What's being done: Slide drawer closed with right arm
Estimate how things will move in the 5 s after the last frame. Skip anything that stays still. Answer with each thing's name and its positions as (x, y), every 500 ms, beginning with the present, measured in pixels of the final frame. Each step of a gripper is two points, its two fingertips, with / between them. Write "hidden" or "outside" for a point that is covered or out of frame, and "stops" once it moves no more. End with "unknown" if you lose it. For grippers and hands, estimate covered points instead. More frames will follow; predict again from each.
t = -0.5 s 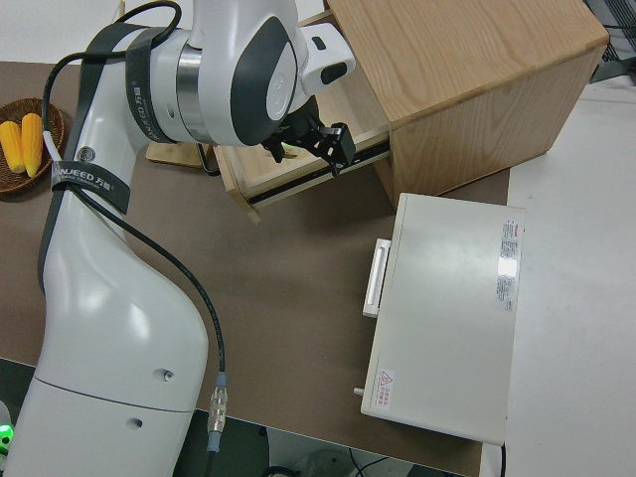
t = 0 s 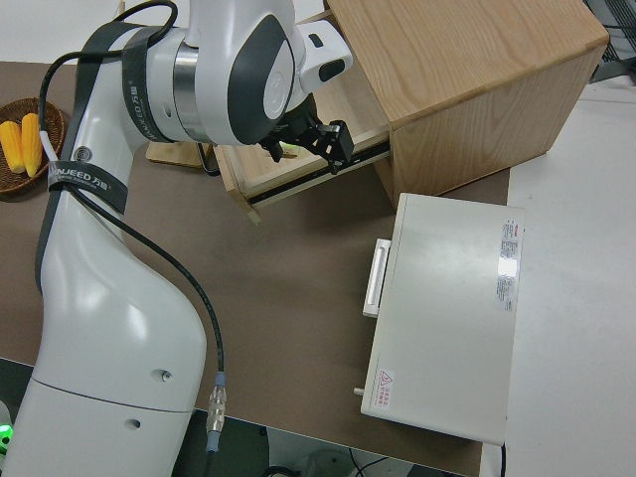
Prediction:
wooden drawer with black handle: (294, 115) (294, 115) (294, 115) (294, 115) (294, 115) (294, 115) (294, 115) (294, 115) (294, 115) (308, 110) (323, 103)
green tissue pack: (287, 133) hidden hidden hidden hidden (287, 133) (287, 133) (287, 133) (287, 133) (301, 127) (318, 121)
black robot gripper: (276, 160)/(334, 173) (287, 164)/(323, 173) (299, 168)/(312, 173) (264, 169)/(273, 172) (223, 169)/(230, 172) (182, 169)/(188, 171) (148, 165)/(156, 165) (129, 164)/(138, 163) (169, 172)/(179, 172) (192, 163)/(202, 162) (213, 151)/(222, 150)

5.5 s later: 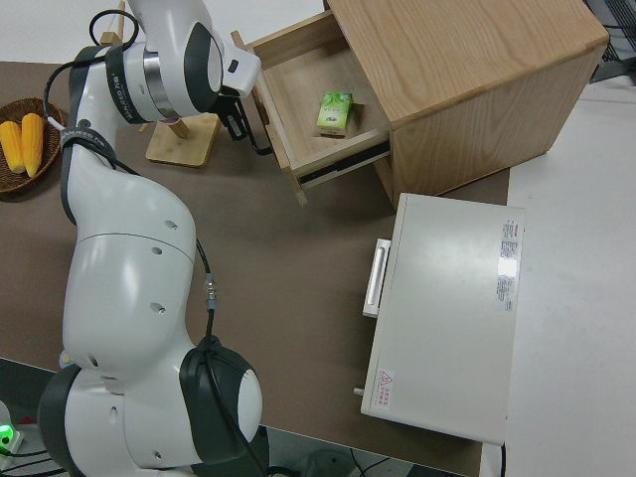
wooden drawer with black handle: (340, 96) (366, 85) (392, 75) (416, 65) (430, 59) stops
green tissue pack: (335, 113) (361, 103) (387, 92) hidden hidden hidden hidden hidden hidden hidden hidden
black robot gripper: (236, 138)/(243, 136) (265, 134)/(274, 132) (295, 130)/(304, 127) (328, 128)/(336, 124) (340, 127)/(348, 123) (322, 128)/(330, 125) (303, 129)/(311, 126) (289, 136)/(297, 134) (282, 148)/(288, 148) (275, 160)/(280, 162) (283, 166)/(294, 168)

